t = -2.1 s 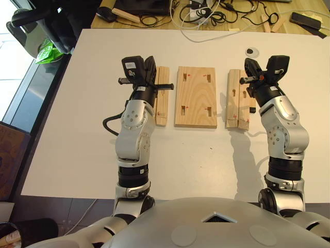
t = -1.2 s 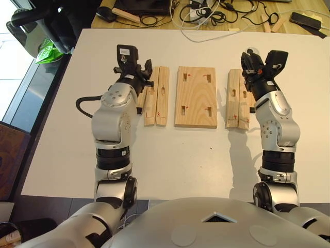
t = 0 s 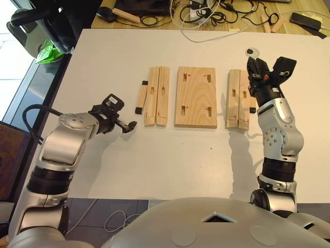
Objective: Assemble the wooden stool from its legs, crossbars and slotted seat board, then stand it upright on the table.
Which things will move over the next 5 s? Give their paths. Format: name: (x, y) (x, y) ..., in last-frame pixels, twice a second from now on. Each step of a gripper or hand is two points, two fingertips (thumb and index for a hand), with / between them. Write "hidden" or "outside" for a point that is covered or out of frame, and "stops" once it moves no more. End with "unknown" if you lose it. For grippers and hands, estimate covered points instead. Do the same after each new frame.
wooden crossbar with black ends: (142, 97) (142, 97) (142, 97) (141, 97) (141, 97) (140, 97) (137, 96) (138, 93) (137, 21) (173, 22) (183, 25)
left gripper: (114, 113)/(136, 123) (121, 105)/(143, 110) (117, 106)/(139, 110) (117, 106)/(137, 110) (123, 106)/(139, 108) (129, 105)/(141, 106) (129, 105)/(137, 105) (129, 103)/(138, 104) (127, 42)/(140, 44) (157, 37)/(170, 47) (166, 37)/(178, 49)
right gripper: (250, 57)/(257, 58) (248, 57)/(256, 58) (247, 57)/(255, 58) (247, 57)/(255, 58) (247, 57)/(255, 58) (247, 57)/(254, 57) (249, 56)/(256, 57) (250, 55)/(257, 56) (189, 28)/(202, 26) (188, 5)/(196, 4) (189, 1)/(196, 0)
person's hand: outside outside outside outside outside (73, 9)/(70, 14) (72, 6)/(69, 13) (71, 4)/(67, 11) (76, 1)/(73, 6) (84, 1)/(79, 6) (82, 3)/(85, 8)

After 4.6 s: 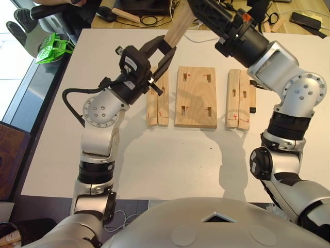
wooden crossbar with black ends: (180, 23) (183, 26) (186, 28) (220, 34) (255, 40) (254, 56) (252, 71) (250, 75) (248, 79) (252, 79) (257, 76)
left gripper: (163, 36)/(176, 48) (166, 37)/(178, 49) (169, 38)/(181, 50) (139, 33)/(161, 39) (110, 28)/(141, 28) (119, 36)/(147, 32) (128, 43)/(153, 36) (130, 46)/(154, 37) (130, 47)/(155, 38) stops
right gripper: (187, 0)/(195, 0) (189, 2)/(196, 0) (191, 3)/(197, 0) (224, 16)/(229, 14) (256, 28)/(261, 28) (254, 45)/(261, 46) (253, 61)/(260, 63) (249, 66)/(257, 68) (246, 70)/(255, 72) (250, 70)/(258, 72) (253, 73)/(263, 74)
person's hand: (85, 1)/(80, 6) (81, 3)/(86, 8) (77, 5)/(91, 10) (76, 6)/(89, 14) (74, 7)/(88, 19) outside outside outside (94, 1)/(89, 5) (84, 1)/(78, 6) (76, 1)/(69, 6)

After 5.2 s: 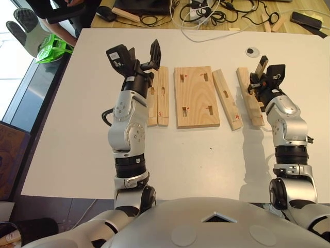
wooden crossbar with black ends: (258, 75) (259, 77) (260, 79) (260, 81) (260, 81) (270, 89) (276, 95) (277, 96) (274, 94) (271, 91) (274, 39)
wooden leg marked 2: (251, 97) (251, 97) (252, 98) (252, 99) (252, 99) (255, 100) (259, 100) (259, 99) (255, 97) (252, 94) (246, 48)
left gripper: (133, 48)/(156, 39) (132, 47)/(155, 38) (131, 47)/(154, 37) (130, 46)/(153, 36) (127, 45)/(148, 33) (122, 45)/(143, 32) (121, 45)/(142, 32) (122, 46)/(143, 32) (122, 46)/(144, 33) (123, 46)/(144, 33) (125, 18)/(146, 4)
right gripper: (252, 75)/(264, 76) (251, 62)/(266, 63) (250, 50)/(268, 50) (250, 37)/(270, 36) (234, 47)/(244, 45) (260, 73)/(265, 70) (256, 75)/(270, 73) (249, 73)/(266, 72) (249, 76)/(262, 75) (249, 79)/(257, 78) (240, 37)/(251, 33)

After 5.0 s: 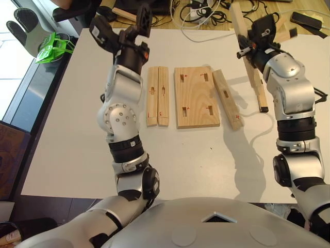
wooden crossbar with black ends: (274, 39) (218, 5) (203, 3) (205, 5) (198, 7) (157, 2) (162, 7) (163, 6) (165, 8) (168, 20) (172, 32)
wooden leg marked 2: (246, 48) (201, 22) (193, 22) (196, 23) (187, 28) (145, 14) (138, 24) (141, 24) (143, 24) (142, 30) (140, 36)
slotted wooden seat board: (196, 97) (196, 97) (196, 97) (196, 97) (196, 97) (196, 97) (196, 97) (196, 97) (195, 96) (192, 92) (188, 89)
left gripper: (125, 18)/(146, 4) (146, 5)/(162, 0) (159, 11)/(168, 0) (162, 16)/(168, 6) (155, 18)/(160, 9) (111, 0)/(123, 0) (107, 4)/(116, 0) (109, 5)/(118, 0) (111, 6)/(121, 1) (114, 13)/(125, 7) (117, 20)/(128, 13)
right gripper: (240, 37)/(251, 33) (189, 25)/(194, 12) (175, 26)/(177, 12) (177, 28)/(178, 14) (175, 72)/(174, 54) (206, 103)/(209, 87) (237, 125)/(237, 122) (226, 131)/(227, 129) (223, 128)/(223, 125) (219, 112)/(220, 110) (216, 97)/(217, 95)

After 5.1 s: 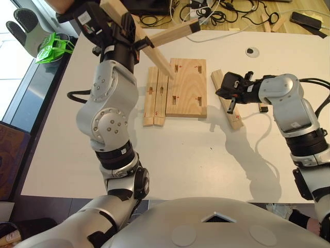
wooden crossbar with black ends: (173, 34) (171, 45) (170, 56) (169, 67) (169, 71) (170, 74) (170, 75) (167, 74) stops
wooden leg marked 1: (151, 97) (145, 95) (140, 94) (135, 93) (134, 93) stops
wooden leg marked 2: (139, 37) (139, 45) (139, 53) (139, 60) (139, 66) (140, 69) (140, 70) (136, 70) stops
wooden leg marked 3: (161, 96) (156, 95) (151, 94) (146, 93) stops
slotted wooden seat board: (187, 88) (182, 86) (178, 84) (173, 82) stops
left gripper: (118, 22)/(129, 14) (120, 29)/(131, 23) (123, 37)/(133, 32) (125, 44)/(136, 41) (128, 52)/(138, 49) (124, 58)/(141, 55) (98, 10)/(129, 7) (66, 94)/(94, 94) (100, 103)/(123, 104) (110, 108)/(133, 109) (113, 111)/(134, 113)
right gripper: (216, 94)/(217, 91) (218, 95)/(219, 93) (220, 97)/(221, 95) (222, 98)/(223, 96) (221, 96)/(222, 94) (220, 96)/(221, 94) (219, 100)/(220, 98) stops

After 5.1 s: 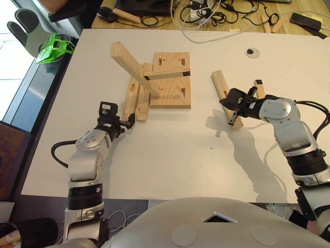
wooden leg marked 1: (131, 93) (131, 93) (129, 92) (114, 80) (37, 13) hidden hidden (161, 3) (167, 3) (199, 3) (235, 29)
left gripper: (113, 111)/(134, 114) (115, 109)/(134, 112) (118, 104)/(132, 106) (104, 93)/(118, 93) (31, 26)/(53, 20) outside outside (150, 0)/(183, 0) (151, 0)/(184, 0) outside (114, 58)/(127, 62)
right gripper: (219, 102)/(220, 100) (218, 101)/(219, 99) (218, 97)/(220, 95) (229, 71)/(234, 69) (267, 0)/(286, 0) outside outside outside outside outside (247, 9)/(255, 6)

